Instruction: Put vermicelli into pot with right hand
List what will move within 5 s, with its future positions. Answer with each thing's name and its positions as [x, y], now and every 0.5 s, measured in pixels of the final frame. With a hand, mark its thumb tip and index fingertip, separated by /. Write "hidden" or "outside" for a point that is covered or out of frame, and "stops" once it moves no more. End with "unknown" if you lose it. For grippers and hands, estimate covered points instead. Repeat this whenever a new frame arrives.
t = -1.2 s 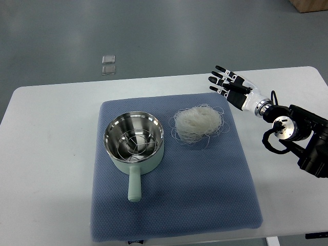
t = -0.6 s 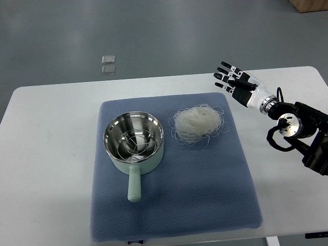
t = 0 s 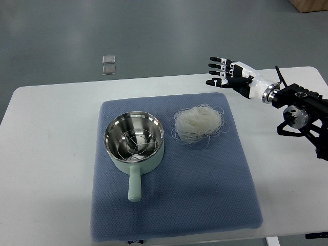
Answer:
white vermicelli bundle: [198, 124] [198, 124] [198, 124] [197, 124] [197, 122] [194, 115] [192, 108] [169, 102] [138, 107] [129, 136] [130, 135]
right robot hand: [207, 83]/[211, 58] [207, 103]/[197, 71] [204, 114]/[191, 84] [202, 125]/[185, 96] [200, 131]/[181, 105] [198, 119]/[182, 95] [196, 106]/[183, 86] [172, 98]/[159, 77] [140, 100]/[121, 77] [136, 124]/[107, 97] [155, 102]/[141, 75]

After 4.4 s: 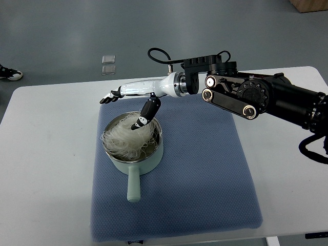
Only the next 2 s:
right robot hand: [132, 128]/[100, 102] [151, 107]/[134, 79] [171, 86]/[168, 57] [187, 81]/[187, 59] [203, 76]/[206, 60]

